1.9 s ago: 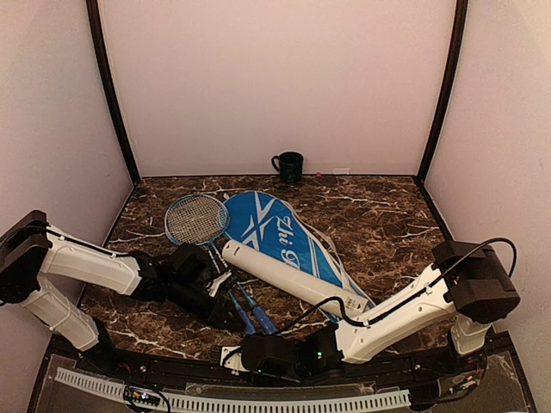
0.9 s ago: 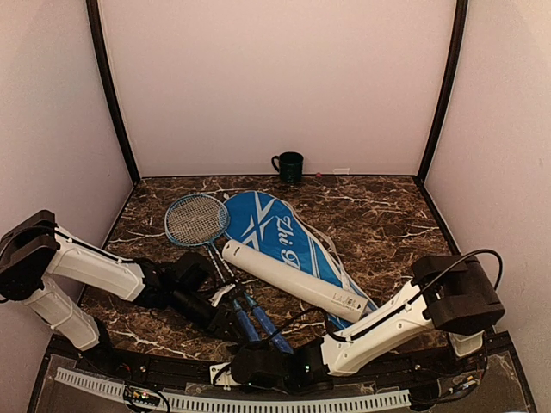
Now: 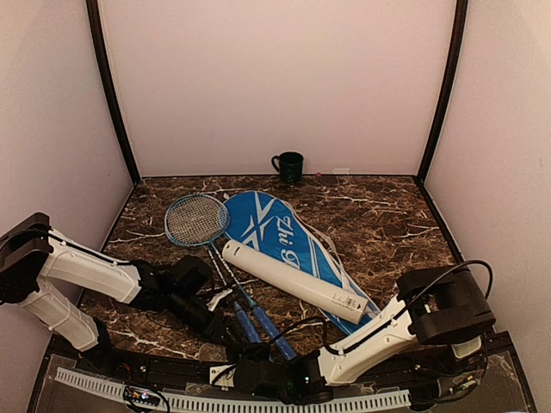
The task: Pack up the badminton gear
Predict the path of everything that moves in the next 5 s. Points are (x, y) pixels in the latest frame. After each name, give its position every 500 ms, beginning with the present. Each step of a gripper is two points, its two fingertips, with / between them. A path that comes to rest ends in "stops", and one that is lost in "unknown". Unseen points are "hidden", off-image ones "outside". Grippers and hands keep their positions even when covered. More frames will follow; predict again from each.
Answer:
clear plastic tube lid: (229, 353) (218, 354) (212, 355) (211, 355) (210, 355) (209, 354) (207, 353) (207, 353) (209, 345) (212, 336) (215, 333)
robot's left gripper: (231, 344)/(242, 345) (220, 322)/(234, 325) (210, 338)/(225, 341) (207, 345)/(222, 347) (204, 344)/(220, 346) (206, 347)/(220, 349) (199, 335)/(215, 335) (195, 344)/(212, 343) (198, 347)/(213, 346) (200, 343)/(215, 344) (191, 317)/(207, 318)
robot's right gripper: (228, 351)/(228, 350) (226, 366)/(226, 351) (228, 372)/(227, 355) (225, 369)/(222, 351) (222, 367)/(218, 350) (216, 366)/(213, 351) (212, 365)/(209, 352) (210, 365)/(207, 352) (208, 364)/(206, 354) (212, 346)/(212, 346) (220, 324)/(220, 324)

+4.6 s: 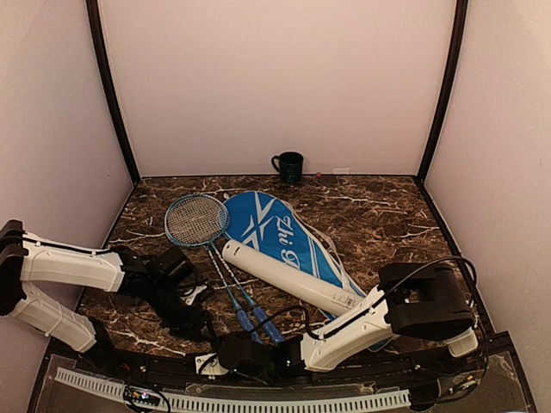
clear plastic tube lid: (213, 335) (216, 332) (219, 330) (219, 331) (219, 333) (221, 340) (221, 341) (221, 349) (221, 358) stops
robot's left gripper: (200, 341)/(216, 341) (192, 312)/(208, 313) (209, 299)/(225, 302) (217, 321)/(231, 326) (218, 337)/(229, 343) (226, 308)/(240, 316) (221, 322)/(235, 329) (220, 342)/(232, 348) (206, 345)/(220, 348) (194, 363)/(210, 361) (203, 364)/(218, 361)
robot's right gripper: (214, 344)/(214, 344) (217, 314)/(217, 314) (236, 298)/(249, 281) (244, 301)/(267, 289) (237, 327)/(260, 321) (228, 333)/(252, 330) (229, 332)/(252, 329) (236, 344)/(256, 342) (233, 363)/(249, 362) (231, 370)/(244, 370) (229, 365)/(243, 365)

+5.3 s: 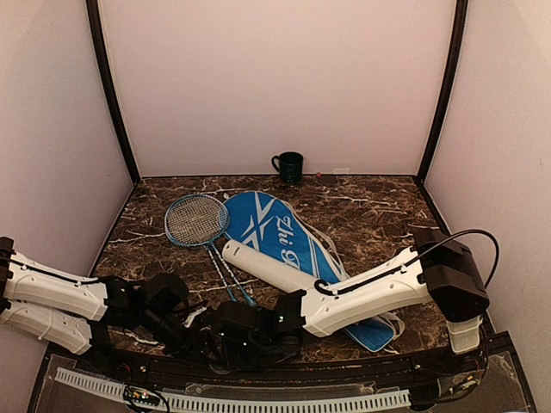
clear plastic tube lid: (221, 361) (220, 360) (220, 360) (220, 358) (222, 357) (223, 353) (222, 349) (222, 348) (222, 349) (217, 353) (214, 357)
robot's left gripper: (207, 365)/(222, 363) (207, 367)/(222, 365) (205, 366)/(220, 364) (207, 368)/(222, 366) (209, 368)/(221, 367) (211, 368)/(222, 367) (209, 366)/(220, 366) (194, 346)/(208, 347) (195, 334)/(209, 335) (197, 343)/(209, 344) (202, 347)/(214, 348)
robot's right gripper: (224, 364)/(238, 364) (227, 362)/(241, 363) (225, 360)/(238, 360) (221, 356)/(233, 357) (229, 355)/(235, 356) (220, 351)/(226, 351) (213, 351)/(221, 351) (215, 337)/(228, 337) (219, 342)/(236, 338) (217, 368)/(231, 358) (220, 363)/(236, 355)

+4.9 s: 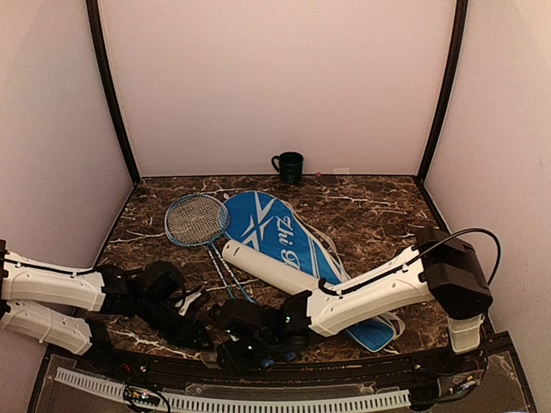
clear plastic tube lid: (214, 356) (218, 360) (223, 365) (223, 365) (222, 365) (225, 366) (229, 368) stops
robot's left gripper: (201, 347)/(213, 348) (206, 354)/(218, 357) (212, 360)/(223, 362) (205, 359)/(219, 363) (211, 361)/(225, 362) (213, 361)/(224, 361) (213, 366)/(224, 367) (207, 365)/(219, 366) (208, 363)/(220, 364) (211, 366)/(224, 367) (213, 367)/(226, 368)
robot's right gripper: (220, 363)/(235, 354) (218, 372)/(235, 365) (223, 374)/(242, 366) (227, 371)/(248, 367) (220, 371)/(239, 367) (230, 367)/(242, 366) (228, 358)/(238, 356) (233, 364)/(247, 362) (226, 368)/(242, 366) stops

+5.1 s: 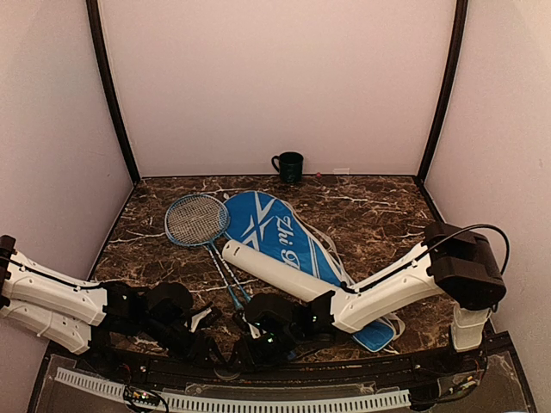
clear plastic tube lid: (227, 370) (227, 370) (227, 361) (228, 347) (230, 344) (232, 344) (233, 346) (234, 350) (235, 354) hidden hidden
robot's left gripper: (213, 367)/(226, 368) (214, 367)/(226, 367) (217, 367)/(229, 367) (224, 358)/(236, 358) (218, 342)/(232, 342) (225, 320)/(241, 326) (230, 321)/(245, 332) (236, 337)/(251, 348) (199, 254)/(217, 253) (187, 239)/(205, 239) (188, 239)/(205, 240)
robot's right gripper: (228, 370)/(242, 369) (228, 369)/(240, 368) (231, 358)/(243, 357) (217, 342)/(228, 342) (225, 339)/(240, 338) (241, 329)/(265, 326) (249, 331)/(272, 317) (258, 333)/(277, 313) (218, 350)/(237, 325) (227, 365)/(243, 336) (229, 366)/(244, 335)

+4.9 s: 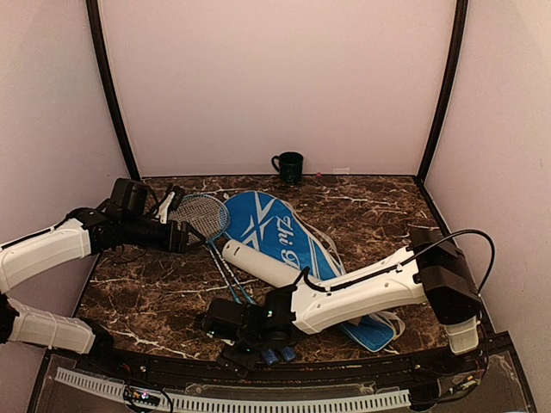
clear plastic tube lid: hidden hidden hidden (224, 322) (223, 320) (220, 318) (220, 318) (220, 318) (220, 315) (210, 271) (176, 220)
robot's left gripper: (187, 239)/(205, 240) (188, 240)/(206, 242) (191, 254)/(206, 253) (204, 315)/(213, 307) (212, 313)/(216, 303) (216, 310)/(217, 304) (217, 309)/(218, 306) (218, 311)/(218, 308) (219, 308)/(219, 307) (216, 256)/(216, 255) (185, 218)/(186, 217)
robot's right gripper: (227, 364)/(243, 334) (232, 366)/(244, 338) (233, 357)/(244, 335) (223, 338)/(237, 317) (221, 335)/(236, 315) (219, 332)/(236, 312) (219, 331)/(236, 312) (219, 332)/(236, 312) (221, 332)/(241, 308) (241, 300)/(274, 273) (268, 249)/(302, 230)

